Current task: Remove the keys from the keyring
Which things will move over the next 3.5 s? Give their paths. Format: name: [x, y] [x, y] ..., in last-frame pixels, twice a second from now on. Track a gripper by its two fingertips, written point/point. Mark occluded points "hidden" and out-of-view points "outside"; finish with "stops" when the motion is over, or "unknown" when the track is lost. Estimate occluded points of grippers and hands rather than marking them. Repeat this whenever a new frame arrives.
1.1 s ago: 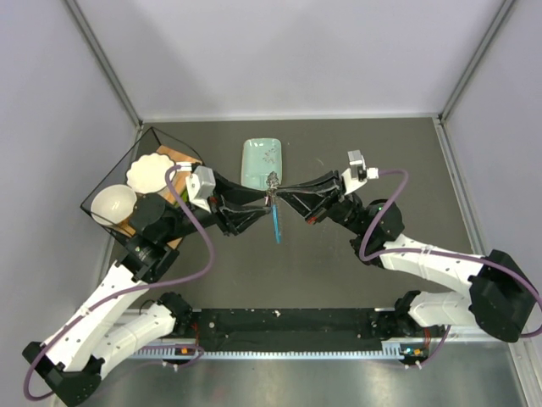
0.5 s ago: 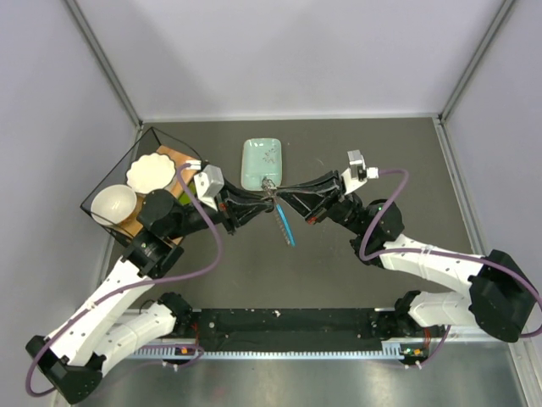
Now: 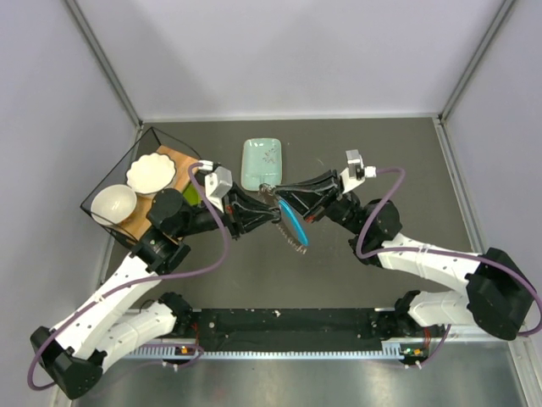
large metal keyring with blue handle: [284, 218] [279, 212] [303, 205] [332, 204] [359, 200] [355, 204] [350, 210] [350, 210]
small black key: [276, 214] [274, 217] [264, 218] hidden hidden hidden [264, 232] [264, 232]
robot's left gripper: [280, 212]/[280, 212] [279, 215]/[279, 215] [268, 216]/[268, 216] [262, 214]/[262, 214] [263, 223]/[263, 223] [261, 229]/[261, 229] [253, 215]/[275, 219] [228, 188]/[252, 203]
robot's right gripper: [275, 186]/[275, 186] [276, 184]/[276, 184] [309, 174]/[309, 174] [358, 191]/[358, 191] [355, 195]/[355, 195] [338, 213]/[353, 215] [318, 190]/[345, 186] [335, 207]/[360, 202]

